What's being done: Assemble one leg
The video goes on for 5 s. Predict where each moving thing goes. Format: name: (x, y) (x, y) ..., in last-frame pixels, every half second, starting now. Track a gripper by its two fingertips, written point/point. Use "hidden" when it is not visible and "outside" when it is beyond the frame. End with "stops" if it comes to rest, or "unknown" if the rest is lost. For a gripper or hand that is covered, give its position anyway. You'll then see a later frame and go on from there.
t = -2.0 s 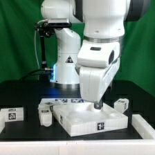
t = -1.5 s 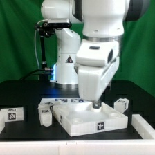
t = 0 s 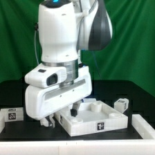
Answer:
white square tabletop: (89, 117) (89, 117) (82, 115) (88, 116) (98, 120) (108, 125) (108, 127) (112, 128) (111, 129) stops
white table leg: (45, 116) (45, 117) (25, 123) (21, 125) stops
gripper: (55, 126)/(72, 116) (55, 127)/(69, 120) (61, 124)/(63, 123) (62, 123)/(64, 123) (63, 124)/(65, 123) (73, 129)/(75, 128) (72, 134)/(74, 134) (76, 135)/(78, 134) (69, 135)/(85, 134) (68, 116)/(94, 114) (76, 107)/(102, 105)

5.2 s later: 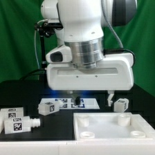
white table leg: (122, 105) (122, 105) (122, 105) (122, 105) (122, 105) (122, 105) (122, 105) (122, 105) (122, 105) (121, 102) (119, 94)
gripper: (82, 104)/(107, 105) (100, 96)/(122, 100) (106, 92)/(127, 96) (104, 91)/(126, 95) (106, 100)/(124, 105) (107, 100)/(125, 105) (113, 97)/(131, 102) (113, 102)/(130, 107) (118, 103)/(129, 106) (116, 97)/(124, 99) (109, 86)/(118, 88)

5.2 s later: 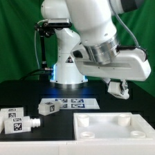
white table leg: (118, 91) (116, 84) (119, 88) (135, 91) (140, 94) (143, 98) (141, 108) (140, 114) (139, 117) (139, 119) (140, 119)
gripper: (113, 87)/(122, 88) (109, 76)/(120, 76) (114, 81)/(125, 80) (133, 82)/(146, 80) (127, 86)/(141, 85) (132, 86)/(146, 85) (134, 101)/(146, 100) (131, 104)/(144, 103) (132, 107)/(144, 106) (133, 109)/(145, 108) (127, 110)/(150, 108)

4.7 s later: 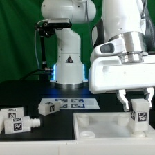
white table leg: (139, 119) (140, 119) (140, 119) (140, 119) (140, 119) (139, 119) (137, 119) (137, 119) (141, 119) (143, 119) (142, 119)
gripper: (132, 110)/(145, 108) (125, 110)/(153, 107) (124, 107)/(153, 104) (125, 112)/(154, 110) (133, 111)/(145, 110) (133, 110)/(147, 110) (135, 110)/(146, 112) (138, 109)/(144, 113) (132, 109)/(150, 114) (127, 110)/outside (127, 111)/(153, 110)

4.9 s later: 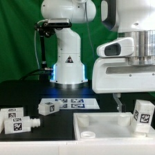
white table leg: (143, 119) (141, 120) (140, 120) stops
gripper: (125, 111)/outside (134, 110)/(147, 110) (135, 109)/(145, 112) (136, 109)/(146, 113) (128, 110)/outside (126, 113)/outside (135, 112)/(148, 112) (136, 111)/(148, 113) (137, 111)/(147, 115) (126, 112)/outside (125, 113)/(154, 112)

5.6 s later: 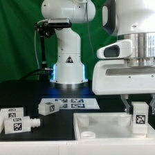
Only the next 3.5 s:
gripper: (132, 113)/(149, 112) (133, 111)/(145, 112) (135, 111)/(142, 114) (126, 111)/(152, 115) (123, 113)/(154, 113) (126, 113)/(151, 112) (133, 112)/(146, 114) (136, 112)/(142, 115)

